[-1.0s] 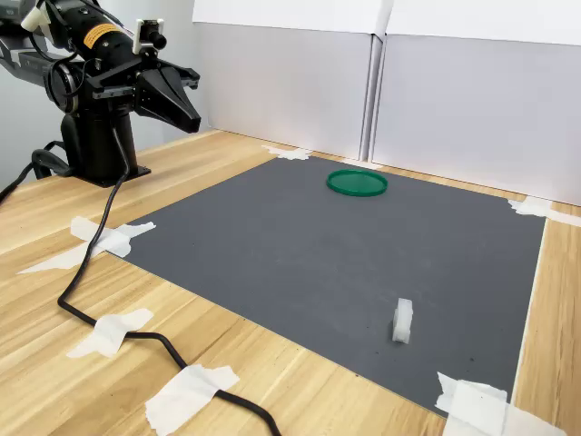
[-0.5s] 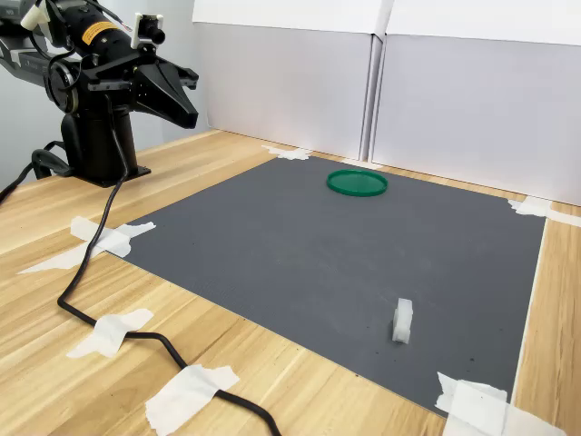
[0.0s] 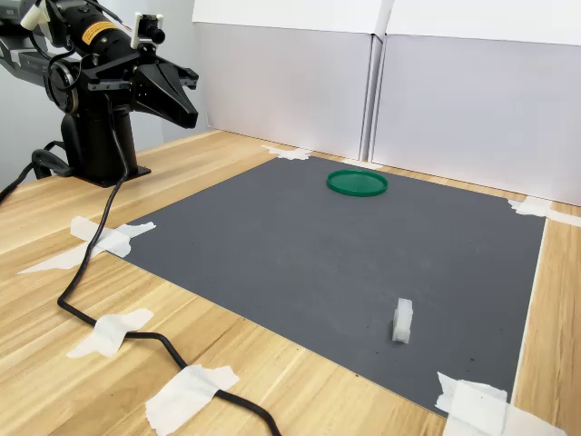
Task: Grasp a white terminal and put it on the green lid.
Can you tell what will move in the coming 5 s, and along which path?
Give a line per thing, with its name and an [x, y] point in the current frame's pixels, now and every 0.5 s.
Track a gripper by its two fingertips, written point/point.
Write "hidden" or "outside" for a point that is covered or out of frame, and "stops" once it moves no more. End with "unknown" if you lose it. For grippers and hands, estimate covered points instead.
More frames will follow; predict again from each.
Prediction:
black robot gripper: [191, 124]/[196, 122] [191, 125]/[196, 123] [191, 125]/[196, 123] [193, 99]/[199, 96] [228, 115]/[237, 110] [262, 131]/[275, 123] [300, 162]/[315, 149] [351, 249]/[363, 228] [384, 310]/[394, 287] [390, 333]/[398, 317] [390, 300]/[397, 290]

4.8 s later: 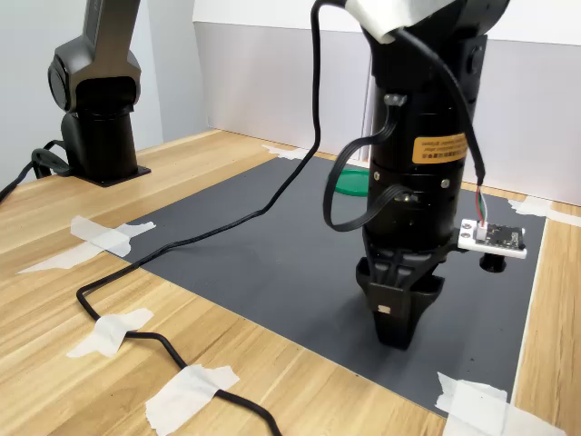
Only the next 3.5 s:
black robot gripper: [393, 347]/[400, 334] [387, 229]/[392, 223] [370, 179]/[374, 176] [357, 180]/[356, 176] [348, 159]/[341, 154] [304, 112]/[301, 108] [231, 91]/[233, 89] [187, 79]/[192, 77]

